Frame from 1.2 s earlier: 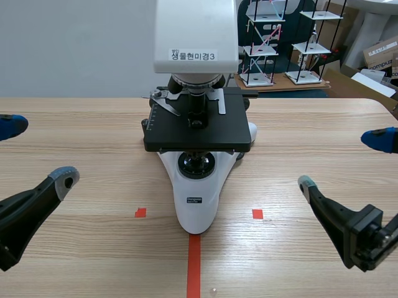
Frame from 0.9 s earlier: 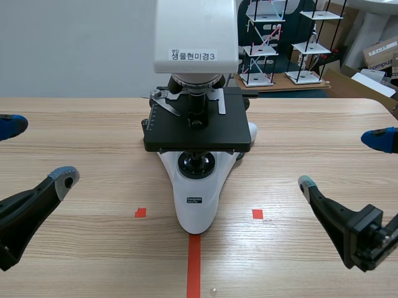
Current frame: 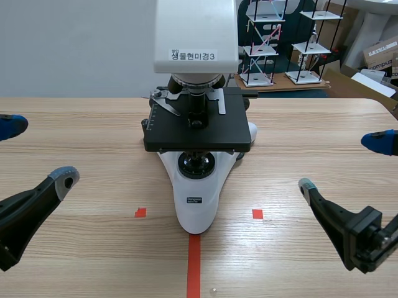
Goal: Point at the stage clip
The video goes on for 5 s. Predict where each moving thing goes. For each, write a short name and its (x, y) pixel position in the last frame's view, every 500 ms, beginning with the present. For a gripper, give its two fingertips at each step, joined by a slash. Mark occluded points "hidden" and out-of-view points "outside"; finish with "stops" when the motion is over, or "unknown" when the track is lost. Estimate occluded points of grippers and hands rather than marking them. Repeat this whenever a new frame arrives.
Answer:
robot's left gripper: (24, 128)/(67, 168) (43, 154)/(43, 154) (18, 120)/(18, 120) (36, 90)/(36, 90) (62, 79)/(62, 79) (89, 80)/(89, 80) (98, 88)/(98, 88) stops

